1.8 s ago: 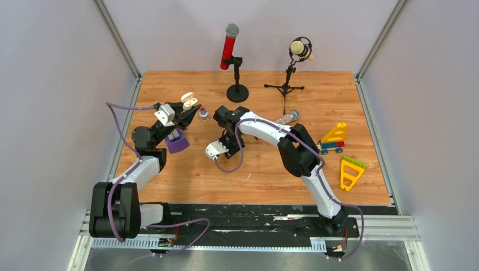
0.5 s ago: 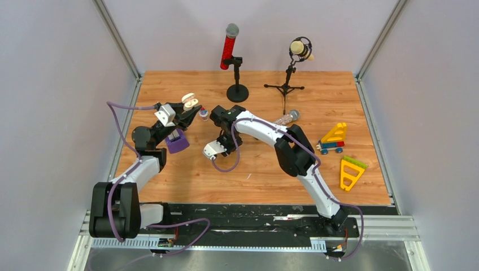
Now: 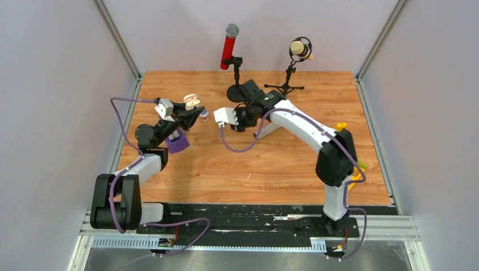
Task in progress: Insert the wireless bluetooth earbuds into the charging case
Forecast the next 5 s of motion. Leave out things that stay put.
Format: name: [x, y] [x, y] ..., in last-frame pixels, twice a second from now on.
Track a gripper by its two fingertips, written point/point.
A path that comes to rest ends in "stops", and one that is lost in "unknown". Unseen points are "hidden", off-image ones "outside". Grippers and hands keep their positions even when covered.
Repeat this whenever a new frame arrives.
white earbud charging case: [192, 102] [218, 100] [224, 102] [228, 103] [230, 105] [229, 106] [228, 106] [228, 106] [226, 103] stops
robot's left gripper: [200, 103]/[204, 106] [226, 105]/[228, 108] [242, 113]/[242, 116] [241, 112]/[242, 115] [241, 112]/[242, 114] [241, 111]/[242, 114] [241, 111]/[242, 114] [240, 112]/[241, 114] [239, 110]/[239, 114] [237, 110]/[238, 113] [236, 108]/[236, 111]
robot's right gripper: [242, 126]/[241, 122] [253, 92]/[254, 88] [246, 95]/[248, 91] [241, 104]/[243, 100] [238, 100]/[240, 96] [236, 102]/[238, 98] [235, 102]/[237, 98] [234, 103]/[236, 99] [231, 102]/[233, 98] stops

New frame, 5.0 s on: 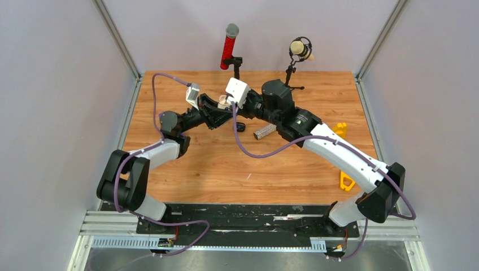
white earbud charging case: [225, 102] [222, 101] [213, 103] [215, 110] [216, 113] [217, 114] [218, 115] [217, 115] [219, 116] [220, 118] [225, 122]
white wireless earbud: hidden [267, 152] [303, 191] [306, 196] [307, 197] [306, 199] [306, 199] [306, 199] hidden hidden hidden
robot's left gripper: [236, 108]/[236, 111] [234, 107]/[235, 111] [223, 107]/[224, 112] [224, 114]/[225, 119] [226, 117]/[227, 123] [227, 118]/[228, 123] [227, 118]/[228, 124] [227, 118]/[228, 124] [227, 118]/[228, 124] [228, 121]/[229, 126] [233, 127]/[234, 132]
robot's right gripper: [231, 104]/[234, 96] [229, 106]/[234, 93] [276, 128]/[282, 110] [312, 183]/[310, 167] [310, 196]/[308, 185] [306, 199]/[307, 190] [307, 199]/[308, 190] [306, 198]/[307, 192] [307, 198]/[308, 196] [298, 148]/[299, 144] [291, 115]/[291, 111]

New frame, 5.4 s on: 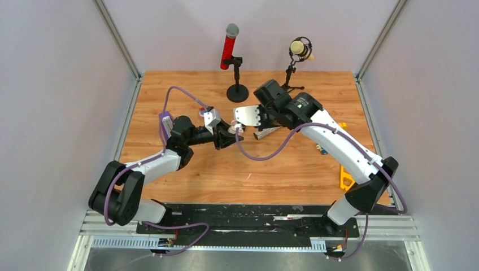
white earbud charging case: [236, 127] hidden hidden hidden hidden hidden hidden hidden hidden hidden [228, 113]
robot's left gripper: [242, 133]/[244, 137] [244, 127]/[245, 131] [245, 124]/[246, 129] [243, 123]/[244, 128] [243, 124]/[244, 128] [243, 124]/[244, 128] [242, 124]/[243, 129] [242, 125]/[243, 129] [242, 125]/[243, 129] [240, 124]/[241, 128] [238, 120]/[239, 124]
robot's right gripper: [274, 117]/[274, 113] [255, 117]/[255, 113] [246, 115]/[246, 111] [246, 116]/[245, 112] [243, 112]/[243, 108] [243, 118]/[242, 114] [243, 118]/[242, 114] [243, 119]/[242, 114] [241, 120]/[240, 116] [239, 120]/[239, 116] [238, 125]/[236, 115]

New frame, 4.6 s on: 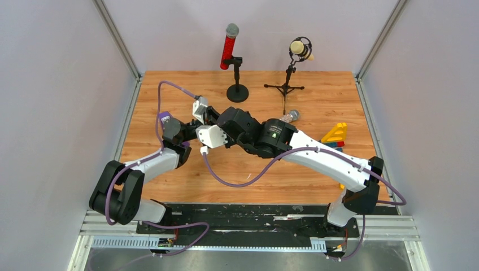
robot's right gripper: [239, 120]/[238, 116] [238, 127]/[235, 115] [233, 120]/[231, 96] [258, 99]/[261, 77] [247, 110]/[249, 88] [244, 115]/[245, 93] [241, 118]/[241, 95] [243, 118]/[243, 96] [250, 123]/[248, 97] [240, 128]/[238, 101] [234, 125]/[232, 99]

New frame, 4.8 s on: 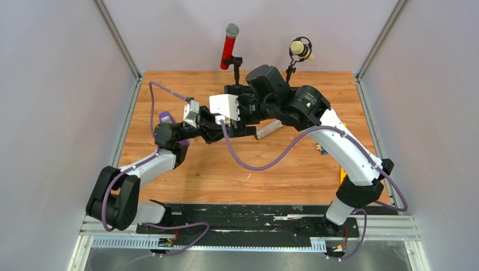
robot's right gripper: [235, 127]/[233, 101] [232, 121]/[232, 95] [231, 116]/[232, 90] [231, 113]/[232, 87] [238, 100]/[242, 74] [237, 117]/[237, 93] [243, 118]/[244, 92] [251, 124]/[250, 105] [243, 124]/[240, 105] [237, 128]/[235, 114] [236, 126]/[235, 123]

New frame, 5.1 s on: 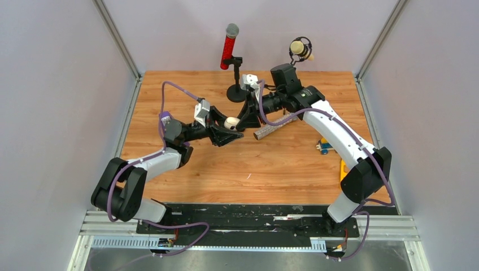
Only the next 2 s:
white earbud charging case: [231, 122] [242, 118] [271, 148] [276, 159] [278, 153]
robot's left gripper: [243, 125]/[244, 134] [233, 116]/[236, 136] [219, 111]/[223, 133] [209, 119]/[215, 142] [207, 117]/[214, 140]
robot's right gripper: [236, 126]/[235, 122] [247, 122]/[247, 117] [278, 152]/[278, 149] [280, 161]/[280, 158] [283, 153]/[285, 146]

